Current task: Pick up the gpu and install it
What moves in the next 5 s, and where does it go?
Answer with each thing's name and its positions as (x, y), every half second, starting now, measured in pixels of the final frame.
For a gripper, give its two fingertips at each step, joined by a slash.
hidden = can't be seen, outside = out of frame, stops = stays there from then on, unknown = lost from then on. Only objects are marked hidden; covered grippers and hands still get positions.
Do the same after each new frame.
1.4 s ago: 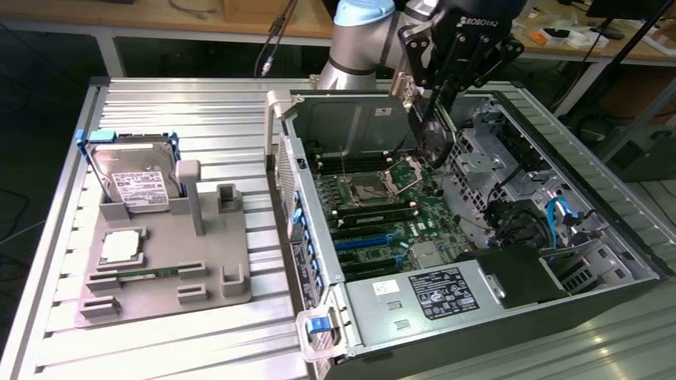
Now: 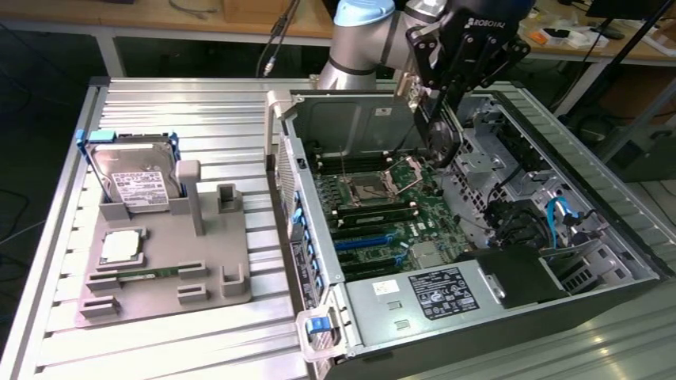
graphics card: (433, 122) (431, 123) (429, 124) (427, 124) (426, 125) (425, 126) (425, 127) (424, 127) (422, 128) stops
gripper: (445, 111)/(432, 111) (446, 110)/(433, 111) (446, 110)/(433, 112) (439, 116)/(427, 117) (440, 116)/(428, 117) (443, 116)/(432, 117) (443, 117)/(432, 119) (440, 120)/(430, 123) (437, 124)/(429, 128) stops

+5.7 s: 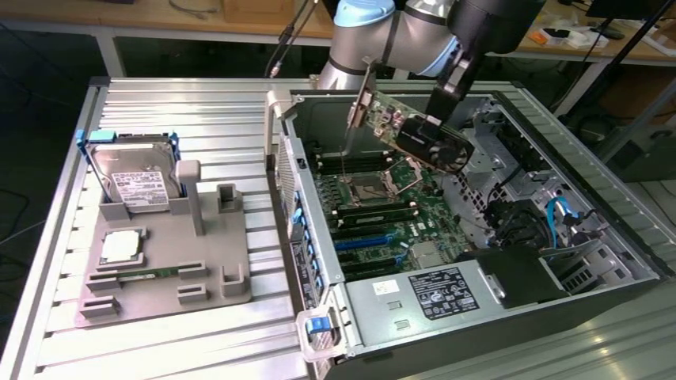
graphics card: (415, 130) (413, 130) (411, 132) (410, 135) (408, 139) (407, 142) (405, 146) (404, 151) (402, 156) (401, 161) (400, 167)
gripper: (433, 126)/(429, 133) (432, 126)/(429, 134) (431, 126)/(430, 134) (430, 127)/(430, 135) (429, 129)/(430, 138) (427, 131)/(429, 140) (426, 134)/(429, 143) (424, 137)/(428, 146) (422, 141)/(427, 150) (420, 146)/(426, 155) (418, 151)/(425, 160)

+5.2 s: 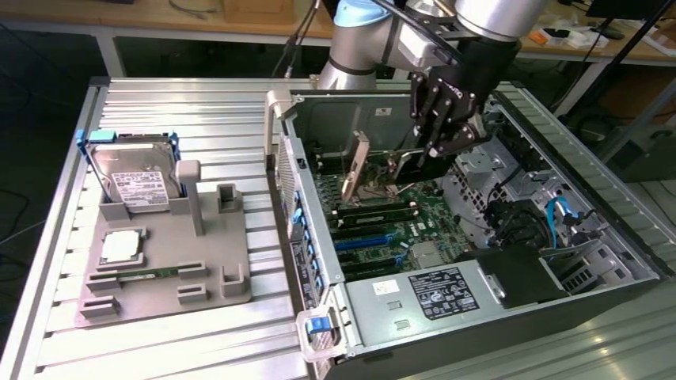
graphics card: (399, 169) (397, 171) (395, 174) (393, 180) (391, 184) (388, 187) (388, 191) (388, 194) (387, 196) stops
gripper: (418, 153)/(424, 162) (416, 157)/(422, 166) (414, 161)/(420, 170) (412, 166)/(417, 175) (411, 171)/(416, 180) (405, 175)/(410, 184) (404, 178)/(409, 187) (404, 181)/(409, 190) (404, 183)/(408, 192) stops

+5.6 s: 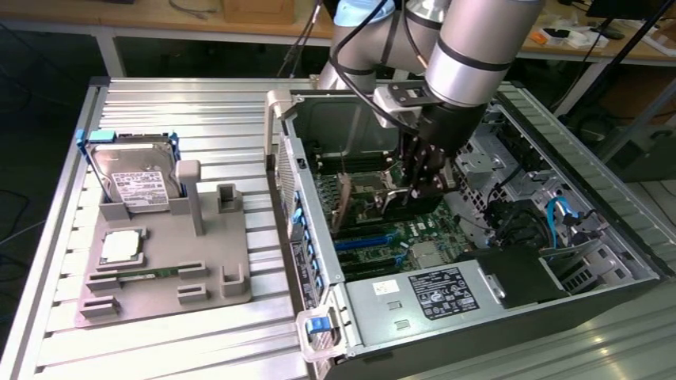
graphics card: (387, 205) (386, 208) (384, 211) (377, 215) (374, 218) (372, 220) (370, 222) stops
gripper: (406, 191)/(410, 200) (407, 195)/(411, 204) (403, 199)/(407, 208) (394, 203)/(398, 213) (389, 206)/(394, 216) (389, 207)/(393, 217) (387, 209)/(391, 219) (386, 210)/(390, 220) stops

